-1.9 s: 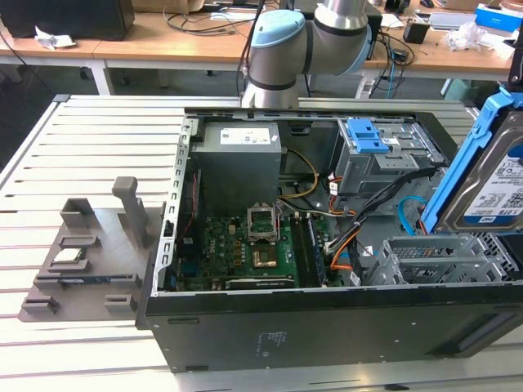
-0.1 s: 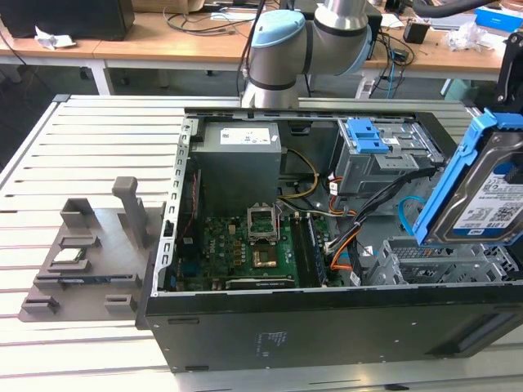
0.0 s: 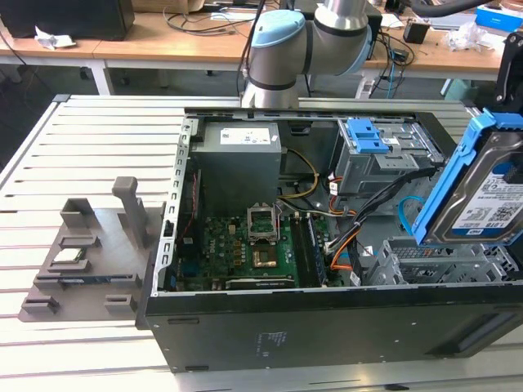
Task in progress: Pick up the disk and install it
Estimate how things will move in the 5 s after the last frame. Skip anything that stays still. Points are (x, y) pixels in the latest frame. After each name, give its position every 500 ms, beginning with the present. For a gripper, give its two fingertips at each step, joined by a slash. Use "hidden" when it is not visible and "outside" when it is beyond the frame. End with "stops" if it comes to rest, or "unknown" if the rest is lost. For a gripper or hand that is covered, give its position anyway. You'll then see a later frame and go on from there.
hard disk in blue caddy: (494, 183) (486, 179) (478, 183) (472, 188) (472, 188) (472, 189) (470, 193) (467, 198) (464, 204) (461, 209) (458, 215)
gripper: (506, 155)/(521, 174) (495, 151)/(510, 170) (489, 156)/(503, 175) (484, 163)/(498, 182) (484, 163)/(498, 182) (484, 164)/(498, 182) (483, 164)/(497, 183) (480, 170)/(495, 188) (477, 175)/(490, 194) (471, 183)/(483, 202) (466, 189)/(479, 208)

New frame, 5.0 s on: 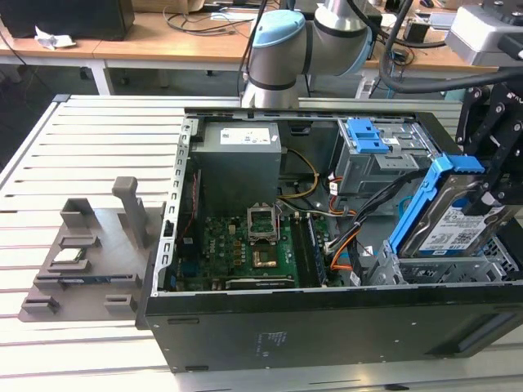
hard disk in blue caddy: (458, 215) (452, 224) (449, 229) (448, 231) (439, 245) (430, 259) (421, 273) stops
gripper: (466, 189)/(479, 208) (460, 198)/(472, 216) (456, 203)/(467, 222) (455, 205)/(466, 223) (454, 202)/(468, 226) (454, 202)/(468, 226) (460, 214)/(460, 215) (460, 214)/(460, 215) (460, 214)/(460, 215) (453, 203)/(467, 226) (459, 202)/(473, 225)

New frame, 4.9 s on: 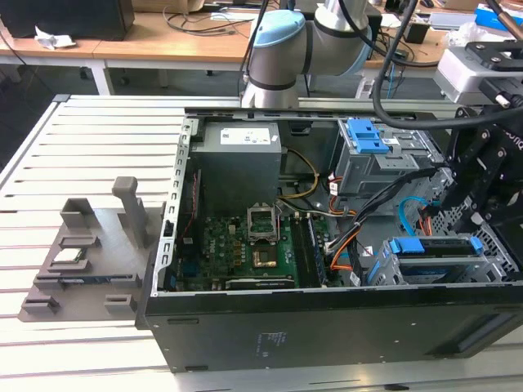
gripper: (457, 202)/(471, 225) (464, 201)/(478, 223) (467, 200)/(481, 222) (465, 203)/(479, 224) (458, 204)/(472, 226) (446, 189)/(458, 209) (441, 188)/(453, 206) (442, 191)/(453, 210) (442, 192)/(453, 210) (445, 198)/(449, 204) (446, 199)/(448, 203)

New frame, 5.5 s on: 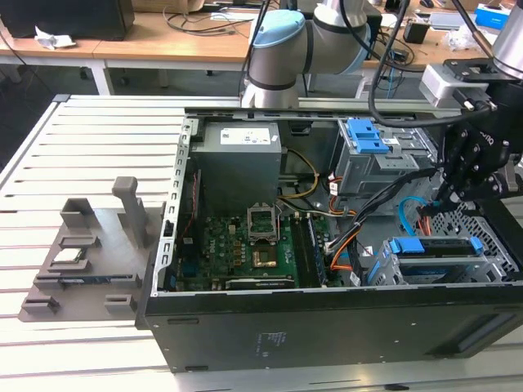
red and orange power cable: (426, 220) (431, 224) (437, 227) (441, 229) stops
gripper: (447, 201)/(450, 205) (453, 210)/(455, 214) (461, 223)/(464, 228) (465, 230)/(468, 234) (466, 233)/(468, 238) (464, 232)/(467, 237) (462, 231)/(464, 236) (461, 232)/(464, 237) (460, 234)/(463, 239) (460, 234)/(463, 239) (457, 229)/(466, 243)

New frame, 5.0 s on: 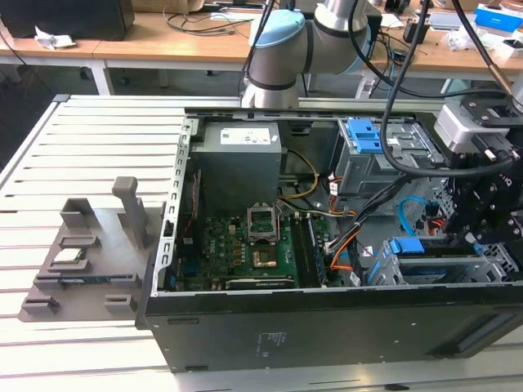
gripper: (457, 229)/(466, 243) (463, 215)/(472, 228) (475, 201)/(477, 205) (481, 196)/(481, 197) (481, 196)/(481, 197) (481, 196)/(481, 197) (477, 192)/(484, 201) (442, 193)/(450, 206) (433, 200)/(439, 211) (435, 204)/(438, 208) (440, 219)/(443, 223)

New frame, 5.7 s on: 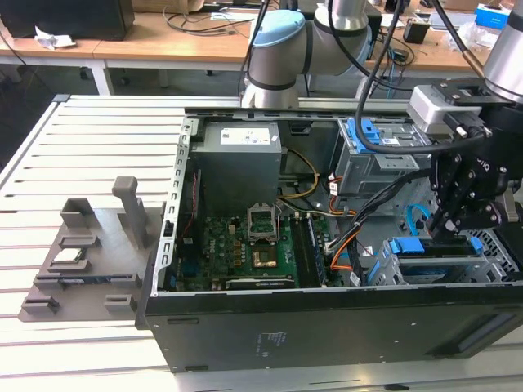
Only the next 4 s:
gripper: (444, 230)/(446, 234) (446, 232)/(448, 236) (444, 233)/(447, 237) (444, 233)/(447, 237) (443, 229)/(446, 233) (443, 230)/(445, 234) (442, 232)/(445, 236) (440, 227)/(447, 240) (443, 215)/(451, 227)

